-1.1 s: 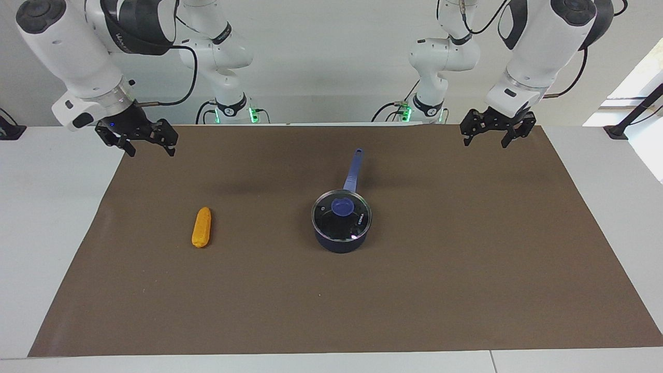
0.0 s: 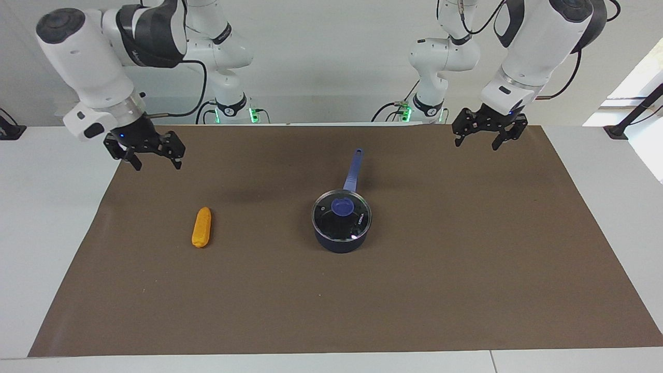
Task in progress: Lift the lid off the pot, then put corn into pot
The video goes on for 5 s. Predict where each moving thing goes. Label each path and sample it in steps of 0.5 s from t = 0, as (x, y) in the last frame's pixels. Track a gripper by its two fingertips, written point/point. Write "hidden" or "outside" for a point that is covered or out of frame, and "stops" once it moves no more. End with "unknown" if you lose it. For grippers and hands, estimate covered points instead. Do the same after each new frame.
yellow corn cob: (202, 227) (202, 227) (202, 228) (211, 226) (225, 223) (229, 225) (229, 225) (229, 225) (230, 225) (231, 225) (238, 223)
robot's left gripper: (459, 144)/(493, 147) (378, 182)/(411, 183) (338, 200)/(370, 202) (330, 206)/(362, 209) (331, 210)/(363, 212) (331, 213)/(362, 215) (329, 213)/(360, 215) (330, 213)/(360, 215) (333, 214)/(355, 215) (333, 214)/(355, 215) (337, 208)/(359, 209)
robot's right gripper: (142, 170)/(179, 169) (187, 226)/(217, 225) (192, 231)/(217, 230) (203, 229)/(217, 227) (221, 224)/(235, 223) stops

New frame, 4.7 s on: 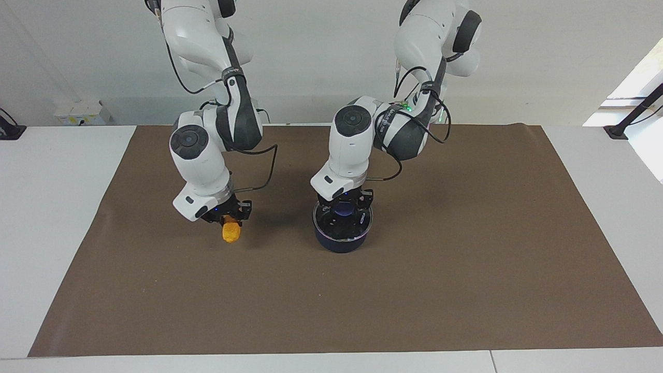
yellow corn cob: (231, 225) (242, 222) (304, 215) (347, 219) (342, 225) stops
glass lid with blue knob: (343, 214) (351, 204) (412, 210) (478, 217) (503, 218) (497, 219) stops
robot's left gripper: (333, 213)/(355, 215) (341, 201)/(364, 201) (403, 207)/(427, 205) (476, 215)/(499, 215) (505, 217)/(527, 218) (492, 218)/(512, 218) (490, 217)/(518, 217) (503, 206)/(534, 207) (497, 181)/(531, 181) (495, 162)/(529, 162) (488, 143)/(522, 143)
robot's right gripper: (224, 226)/(239, 224) (234, 223)/(249, 222) (296, 211)/(311, 211) (344, 220)/(358, 221) (332, 224)/(353, 225) (302, 217)/(334, 220) (225, 177)/(260, 180) (172, 143)/(209, 144) (151, 150)/(187, 153) (139, 152)/(176, 154) (140, 152)/(176, 154)

